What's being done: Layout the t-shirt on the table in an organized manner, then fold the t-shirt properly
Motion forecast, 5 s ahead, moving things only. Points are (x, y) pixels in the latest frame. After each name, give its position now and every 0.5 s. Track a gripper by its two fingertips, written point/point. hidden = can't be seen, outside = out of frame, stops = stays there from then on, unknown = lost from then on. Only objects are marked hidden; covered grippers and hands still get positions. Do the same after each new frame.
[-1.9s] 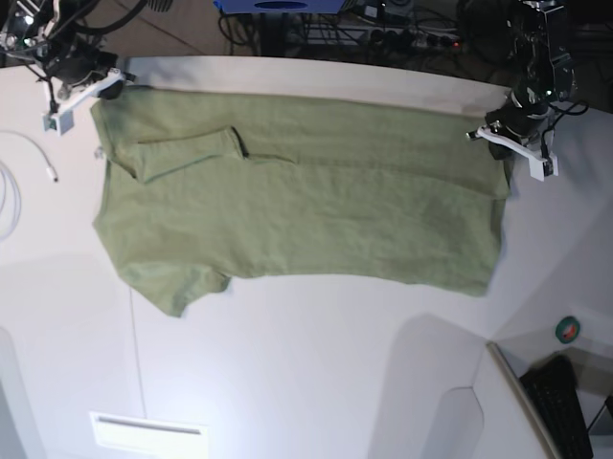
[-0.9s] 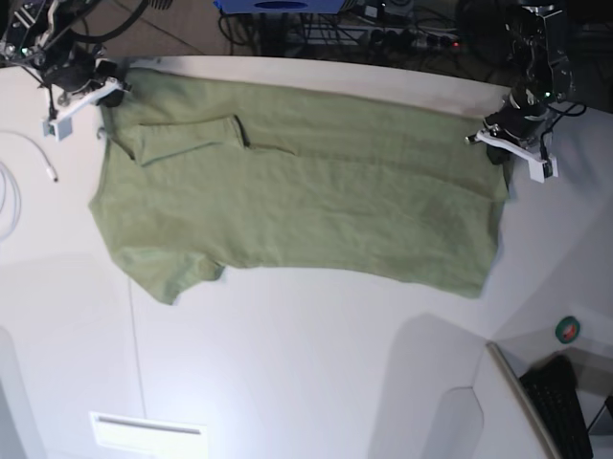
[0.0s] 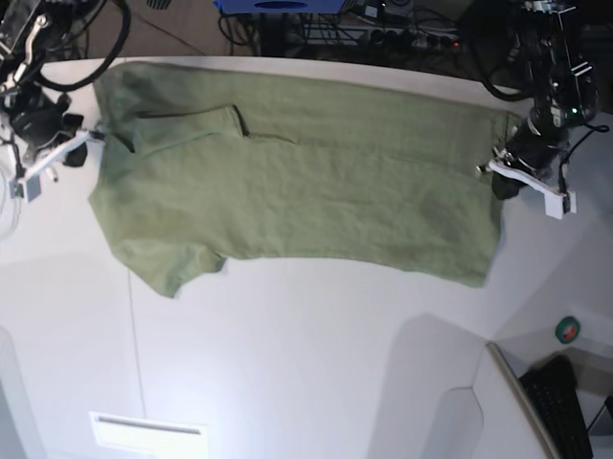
robot's left gripper: (501, 194)/(501, 194) (515, 263)/(515, 263) (527, 251)/(526, 251) (548, 241)/(533, 248) (555, 238)/(530, 249) (555, 238)/(529, 249) (554, 238)/(528, 249) (555, 240)/(528, 252) (514, 268)/(469, 277) (487, 271)/(442, 279) (459, 282)/(458, 282)
robot's right gripper: (76, 166)/(76, 166) (82, 274)/(81, 274) (107, 292)/(92, 284) (131, 296)/(107, 285) (161, 300)/(132, 288) (171, 299)/(138, 293) (162, 289)/(135, 283) (150, 281)/(149, 281) (159, 302)/(157, 302) (158, 298)/(157, 298) (157, 297)/(156, 297)

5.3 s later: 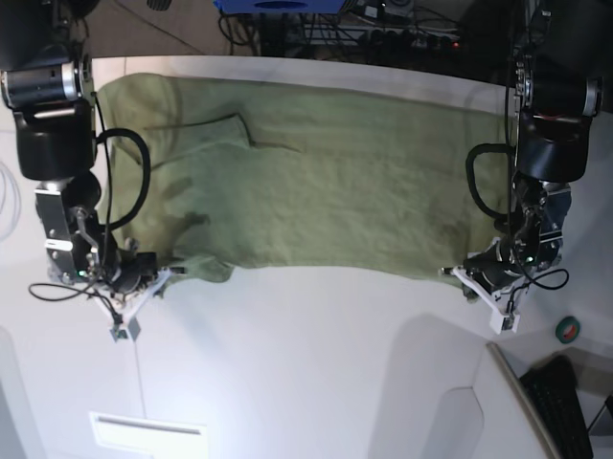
green t-shirt: (293, 181) (296, 171) (299, 162) (300, 153) (298, 145) (300, 136) (303, 130) (303, 125) stops
robot's left gripper: (467, 291)/(466, 291) (472, 274)/(471, 275) (467, 245)/(466, 245) (471, 210)/(470, 209) (467, 198)/(466, 198) (496, 191)/(494, 191) (492, 165)/(491, 165) (493, 164)/(492, 163) (496, 162)/(495, 161) (499, 164)/(484, 157) (537, 198)/(512, 190)
robot's right gripper: (158, 294)/(156, 294) (136, 282)/(134, 282) (143, 247)/(141, 247) (144, 190)/(143, 190) (147, 181)/(145, 181) (147, 167)/(145, 167) (155, 149)/(153, 149) (155, 135)/(153, 135) (155, 126)/(153, 126) (166, 118)/(143, 118) (138, 144)/(114, 143)

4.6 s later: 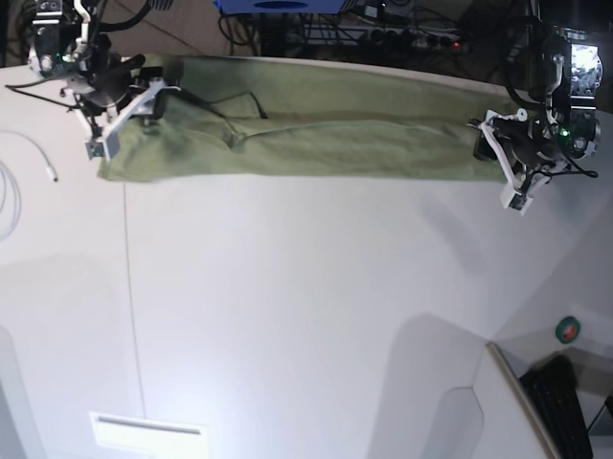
green t-shirt: (303, 120) (303, 120) (303, 120) (303, 122) (304, 123) (303, 127) (293, 146) (284, 164) (276, 179) stops
robot's left gripper: (505, 166)/(478, 154) (520, 189)/(520, 189) (496, 139)/(496, 139) (516, 144)/(516, 144) (534, 146)/(534, 146) (522, 141)/(522, 141) (488, 189)/(488, 189) (519, 201)/(519, 201) (514, 192)/(514, 192) (511, 186)/(511, 186) (554, 185)/(554, 185)
robot's right gripper: (156, 121)/(133, 120) (133, 156)/(120, 155) (135, 127)/(135, 127) (132, 138)/(132, 138) (132, 130)/(132, 130) (137, 131)/(137, 131) (118, 180)/(118, 180) (103, 203)/(103, 203) (154, 180)/(154, 180) (129, 226)/(129, 226) (119, 231)/(119, 231)

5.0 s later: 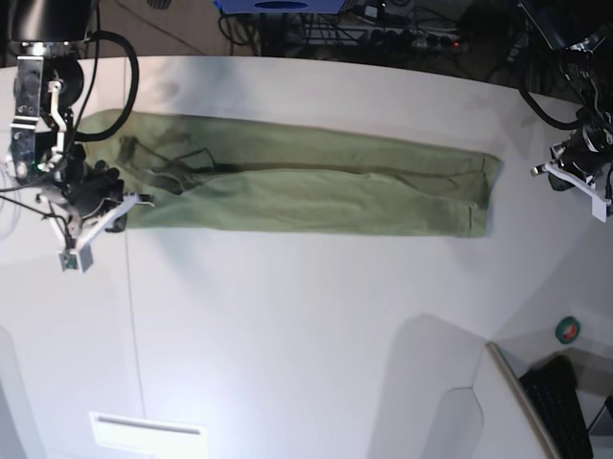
green t-shirt: (276, 179) (276, 179) (276, 179) (276, 179) (283, 183) (274, 183) (258, 182) (245, 182) (234, 182) (228, 181) (226, 178)
robot's left gripper: (554, 185)/(554, 185) (536, 187)/(498, 199) (501, 199)/(462, 208) (477, 197)/(473, 199) (507, 215)/(504, 215) (426, 230)/(423, 229) (316, 215)/(312, 214) (282, 213)/(279, 211) (277, 232)/(273, 230) (252, 218)/(248, 216) (261, 213)/(258, 211)
robot's right gripper: (119, 231)/(119, 231) (122, 211)/(122, 211) (126, 205)/(125, 205) (130, 200)/(129, 200) (128, 195)/(128, 195) (128, 197)/(128, 197) (128, 197)/(128, 197) (128, 197)/(127, 197) (127, 210)/(127, 210) stops

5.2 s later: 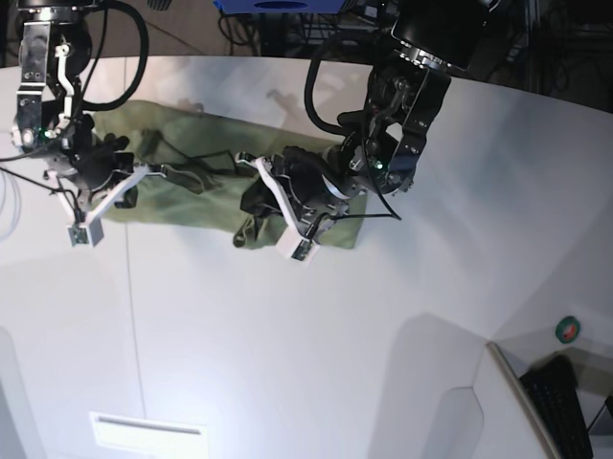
robot's left gripper: (250, 209)/(247, 207) (250, 208)/(247, 206) (257, 192)/(253, 191) (257, 201)/(253, 200) (255, 197)/(252, 195) (250, 209)/(246, 208) (247, 204)/(243, 202) (247, 200)/(243, 198) (250, 195)/(246, 194) (251, 194)/(247, 192) (245, 192)/(208, 171)

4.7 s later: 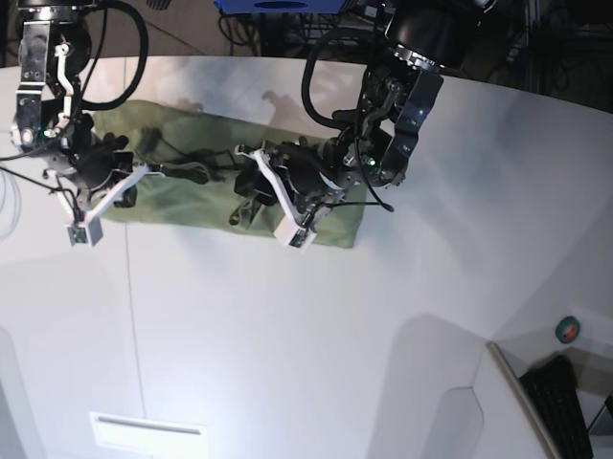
robot's left gripper: (257, 197)/(240, 189) (225, 193)/(188, 168) (390, 247)/(388, 247) (534, 197)/(534, 197) (558, 173)/(557, 173) (429, 209)/(429, 209) (345, 216)/(345, 216) (360, 235)/(360, 235) (349, 211)/(349, 211) (353, 178)/(353, 178) (327, 235)/(327, 235)
robot's right gripper: (128, 209)/(128, 209) (128, 209)/(127, 209) (154, 223)/(154, 223) (263, 187)/(262, 187) (260, 180)/(260, 180) (245, 187)/(245, 187) stops

